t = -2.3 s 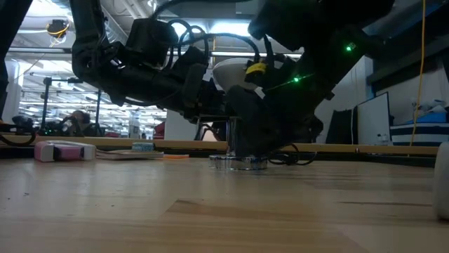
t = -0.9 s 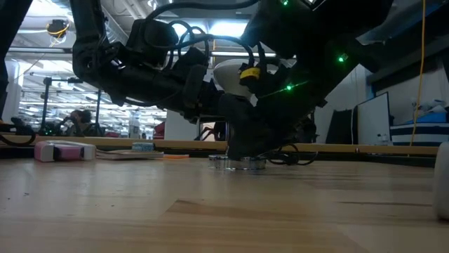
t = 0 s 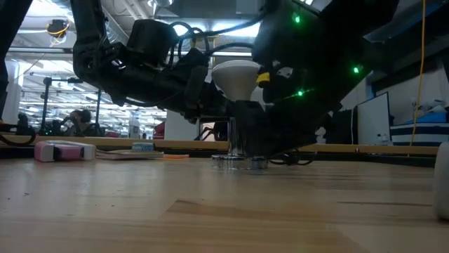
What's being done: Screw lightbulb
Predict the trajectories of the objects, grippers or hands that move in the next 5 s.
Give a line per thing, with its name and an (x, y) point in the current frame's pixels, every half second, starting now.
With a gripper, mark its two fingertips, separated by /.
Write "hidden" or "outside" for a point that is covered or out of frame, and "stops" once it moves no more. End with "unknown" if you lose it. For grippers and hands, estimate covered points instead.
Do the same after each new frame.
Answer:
robot's right gripper: (258, 164)/(278, 161) (257, 139)/(276, 137) (259, 170)/(277, 166) (274, 171)/(293, 167) (273, 159)/(291, 154) (252, 144)/(272, 146) (257, 168)/(279, 168) (262, 164)/(282, 162) (263, 159)/(282, 154) (260, 150)/(278, 144) (269, 134)/(285, 125)

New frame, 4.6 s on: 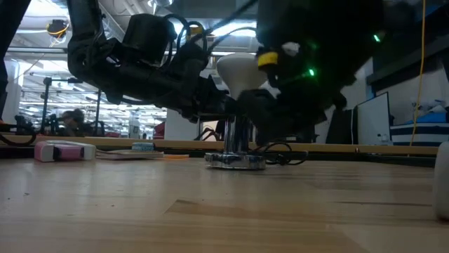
white lightbulb: (242, 78) (237, 78) (231, 79) (226, 79) stops
chrome lamp socket base: (236, 148) (232, 149) (228, 149) (224, 149) stops
robot's left gripper: (240, 118)/(243, 114) (240, 117)/(243, 115) (238, 119)/(243, 114) (220, 110)/(223, 103) (181, 105)/(176, 99) (159, 12)/outside outside outside (136, 5)/outside stops
robot's right gripper: (261, 143)/(279, 137) (269, 134)/(285, 125) (271, 137)/(287, 128) (281, 139)/(295, 128) (300, 113)/(311, 103) (319, 42)/(321, 38) (327, 34)/(322, 29) (323, 31)/(314, 26) (317, 11)/(301, 1) outside outside

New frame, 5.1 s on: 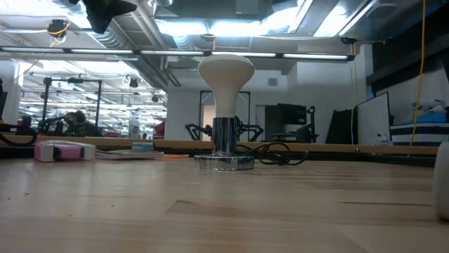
robot's left gripper: (135, 7)/outside (142, 23)/outside (150, 77)/(148, 59) (153, 116)/(153, 104) (177, 117)/(177, 106) stops
robot's right gripper: outside (320, 26)/(317, 21) (302, 57)/(299, 51) (271, 67)/(276, 62) (259, 106)/(264, 107) (250, 112)/(251, 117) (242, 128)/(239, 132) (251, 102)/(243, 110) (314, 59)/(297, 71) (345, 29)/(331, 33) (331, 58)/(327, 62)

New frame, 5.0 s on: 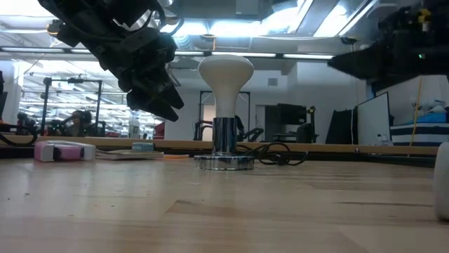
robot's left gripper: (177, 117)/(181, 105) (177, 117)/(181, 106) (177, 117)/(181, 105) (177, 117)/(181, 105) (177, 117)/(181, 106) (177, 117)/(182, 105) (177, 117)/(182, 105) (177, 116)/(184, 106) (180, 113)/(189, 103) (183, 108)/(192, 99) (182, 110)/(191, 101)
robot's right gripper: (331, 58)/(327, 62) (327, 55)/(326, 59) (325, 48)/(323, 56) (286, 56)/(285, 62) (264, 109)/(266, 111) (236, 122)/(235, 125) (230, 113)/(227, 118) (217, 102)/(216, 109) (213, 112)/(216, 117) (214, 114)/(217, 118) (223, 113)/(224, 114)

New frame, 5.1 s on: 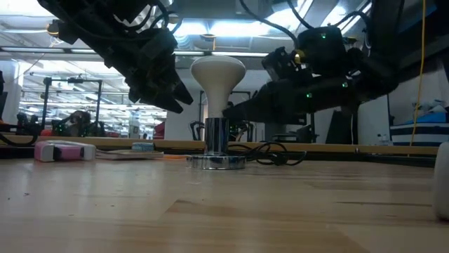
white lightbulb: (217, 81) (217, 81) (215, 79) (204, 78) stops
chrome lamp socket base: (216, 148) (216, 148) (213, 148) (203, 148) (206, 148) (206, 148) (203, 148) (203, 148) (203, 148) (203, 148) (200, 144)
robot's left gripper: (182, 109)/(191, 101) (182, 110)/(191, 101) (182, 110)/(191, 101) (181, 110)/(190, 101) (181, 110)/(190, 102) (181, 110)/(190, 101) (181, 110)/(190, 101) (181, 110)/(190, 101) (181, 110)/(189, 102) (168, 118)/(175, 111) (160, 140)/(168, 136)
robot's right gripper: (223, 114)/(223, 114) (214, 120)/(216, 121) (199, 105)/(201, 107) (184, 135)/(187, 134) (177, 116)/(180, 117) (199, 122)/(201, 126) (191, 98)/(193, 103) (191, 102)/(193, 107) (191, 106)/(194, 111) (191, 107)/(193, 110) (185, 98)/(189, 102)

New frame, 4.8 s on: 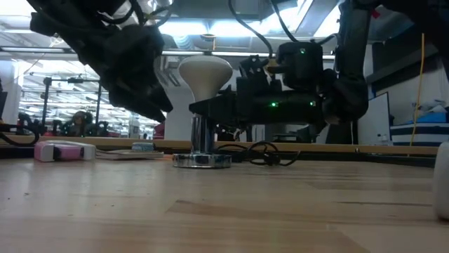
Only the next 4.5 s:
white lightbulb: (205, 79) (201, 72) (197, 67) (196, 66) (198, 61) (200, 47) (202, 40) (203, 44) (204, 41) (205, 40)
chrome lamp socket base: (202, 148) (196, 139) (193, 133) (193, 133) (193, 128) (192, 115) (193, 110) stops
robot's left gripper: (164, 120)/(171, 110) (158, 150)/(168, 152) (159, 137)/(174, 139) (157, 130)/(173, 133) (157, 98)/(167, 96) (138, 125)/(158, 113) (140, 129)/(161, 116) (101, 105)/(112, 101) (128, 115)/(134, 101) (133, 105)/(137, 89)
robot's right gripper: (191, 107)/(194, 110) (181, 92)/(186, 96) (182, 91)/(186, 95) (181, 92)/(185, 95) (182, 88)/(187, 92) (183, 68)/(186, 73) (185, 65)/(187, 69) (186, 68)/(188, 72) (186, 65)/(189, 70) (186, 64)/(189, 68)

